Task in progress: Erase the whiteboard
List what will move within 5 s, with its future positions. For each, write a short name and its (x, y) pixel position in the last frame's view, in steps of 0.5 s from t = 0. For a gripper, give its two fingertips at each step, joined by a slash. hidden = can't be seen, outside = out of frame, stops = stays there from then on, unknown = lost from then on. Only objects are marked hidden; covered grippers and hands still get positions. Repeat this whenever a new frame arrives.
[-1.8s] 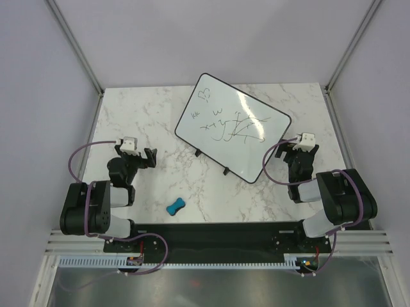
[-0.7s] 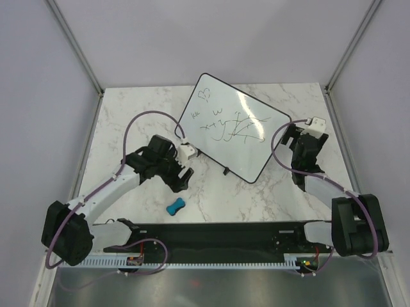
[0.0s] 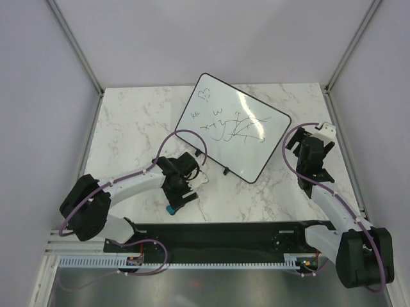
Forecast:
blue eraser: (176, 207) (175, 206) (175, 206) (173, 188) (181, 141) (191, 110) (201, 94) (210, 94) (207, 94) (202, 103) (201, 134)
robot's left gripper: (169, 191)/(177, 207) (174, 198)/(178, 208) (175, 203)/(177, 207) (173, 189)/(173, 189) (176, 136)/(176, 136) (189, 113)/(189, 113) (200, 91)/(200, 91) (208, 94)/(208, 94) (205, 93)/(205, 93) (199, 97)/(199, 97) (204, 130)/(204, 130)
robot's right gripper: (296, 137)/(315, 146) (295, 138)/(314, 147) (291, 139)/(310, 146) (284, 142)/(303, 147) (272, 146)/(286, 148) (268, 149)/(271, 149) stops

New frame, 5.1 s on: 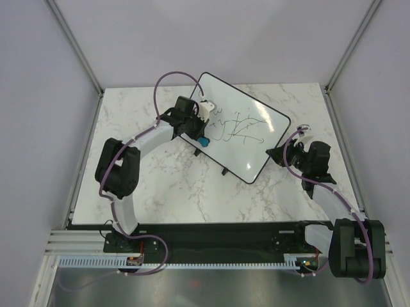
blue eraser: (201, 139) (201, 139) (199, 139) (199, 139) (201, 139) (204, 141) (206, 141) (206, 141) (204, 135) (197, 115) (198, 89)
robot's left gripper: (203, 134)/(203, 134) (202, 130)/(202, 130) (193, 139)/(194, 153) (200, 127)/(200, 139) (202, 129)/(201, 141) (201, 136)/(198, 149) (204, 135)/(201, 147) (203, 139)/(202, 142) (201, 138)/(201, 139) (195, 110)/(195, 111) (200, 86)/(200, 86)

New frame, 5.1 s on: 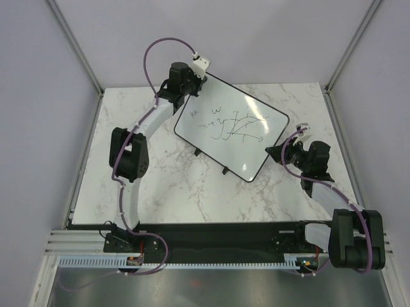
blue eraser: (199, 86) (201, 98) (194, 91) (208, 98) (207, 87) (201, 99) (201, 90) (195, 109) (193, 110) (195, 111) (197, 114)
robot's left gripper: (201, 83)/(201, 83) (201, 99)/(202, 99) (195, 88)/(195, 88) (209, 95)/(209, 96) (211, 77)/(211, 77) (201, 99)/(201, 99) (201, 81)/(202, 82) (198, 105)/(199, 105) (194, 112)/(195, 112) (195, 106)/(195, 107) (205, 115)/(205, 115)

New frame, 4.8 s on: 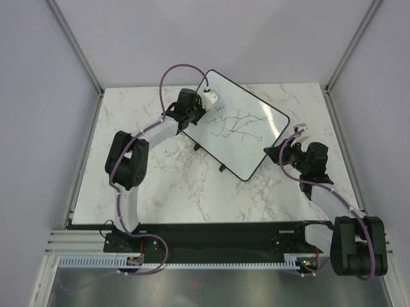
blue eraser: (199, 115) (193, 111) (190, 109) (202, 116) (220, 128) (208, 125) (200, 121) (217, 119) (221, 110) (220, 110) (226, 111)
robot's left gripper: (200, 113)/(200, 113) (205, 114)/(206, 114) (186, 108)/(186, 109) (202, 113)/(203, 114) (224, 129)/(224, 129) (200, 123)/(201, 123) (193, 122)/(194, 122) (233, 120)/(233, 121) (219, 102)/(219, 102) (216, 106)/(216, 106) (233, 114)/(233, 114)

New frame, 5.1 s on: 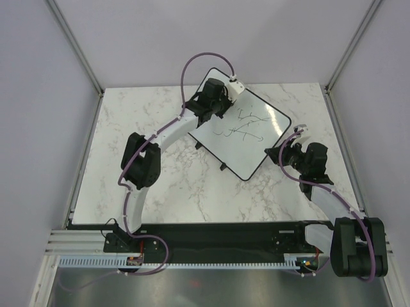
blue eraser: (225, 109) (225, 106) (245, 117) (238, 105) (251, 112) (269, 130) (262, 122) (240, 104) (254, 112) (256, 110) (253, 106)
robot's left gripper: (225, 105)/(225, 106) (215, 99)/(215, 99) (251, 117)/(251, 117) (237, 100)/(237, 100) (252, 107)/(252, 107) (273, 127)/(273, 127) (260, 115)/(260, 116) (238, 98)/(239, 99) (263, 108)/(263, 109) (251, 96)/(251, 96) (263, 108)/(264, 108)

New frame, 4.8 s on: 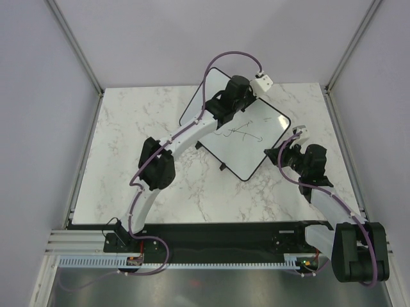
blue eraser: (249, 103) (258, 110) (267, 117) (271, 120) (271, 118) (271, 118) (273, 124) (258, 120) (233, 113) (255, 134) (248, 126)
robot's left gripper: (248, 95)/(249, 95) (281, 130)/(281, 130) (268, 109)/(268, 109) (275, 115)/(275, 115) (279, 118)/(279, 118) (270, 108)/(271, 109) (276, 119)/(276, 119) (268, 117)/(269, 117) (234, 112)/(234, 112) (258, 134)/(258, 134) (249, 122)/(249, 122)

